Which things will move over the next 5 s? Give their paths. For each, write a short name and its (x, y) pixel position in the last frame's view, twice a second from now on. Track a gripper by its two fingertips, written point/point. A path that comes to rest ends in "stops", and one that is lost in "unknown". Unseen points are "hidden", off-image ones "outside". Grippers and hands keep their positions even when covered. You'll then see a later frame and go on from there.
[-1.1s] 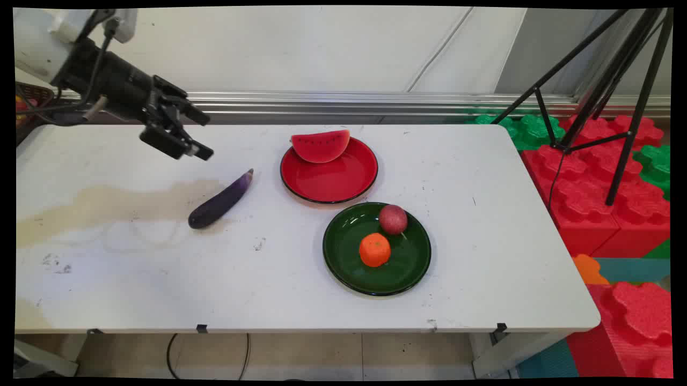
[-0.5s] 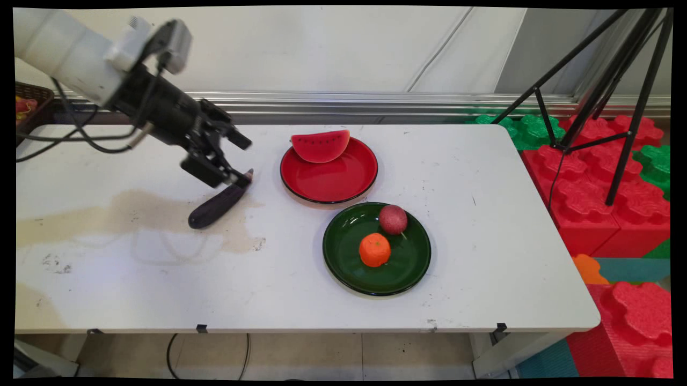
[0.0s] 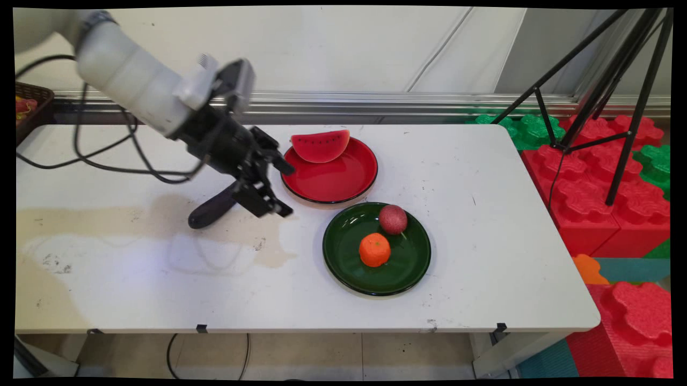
orange fruit: (375, 250) (375, 250) (375, 250) (375, 250) (375, 250) (375, 250) (375, 250) (375, 251) (374, 249) (365, 241) (348, 229)
robot gripper: (290, 213)/(292, 172) (323, 237)/(326, 195) (342, 250)/(343, 208) (357, 258)/(358, 217) (366, 262)/(370, 222) (371, 266)/(374, 227) (375, 269)/(377, 231) (377, 266)/(378, 237) (376, 261)/(377, 237) (367, 254)/(367, 229) (348, 244)/(349, 216)

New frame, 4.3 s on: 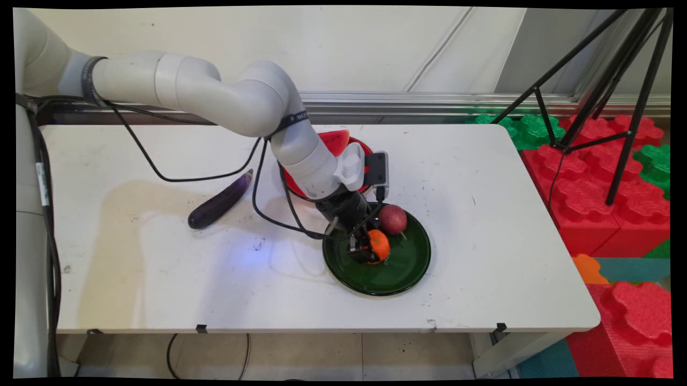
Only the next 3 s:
orange fruit: (374, 247) (356, 235) (339, 223) (320, 214) (297, 219) (273, 224) (259, 227)
robot gripper: (376, 259)/(376, 235) (357, 249)/(357, 222) (338, 238)/(339, 210) (318, 230)/(320, 201) (295, 234)/(297, 206) (271, 238)/(274, 211) (257, 240)/(260, 214)

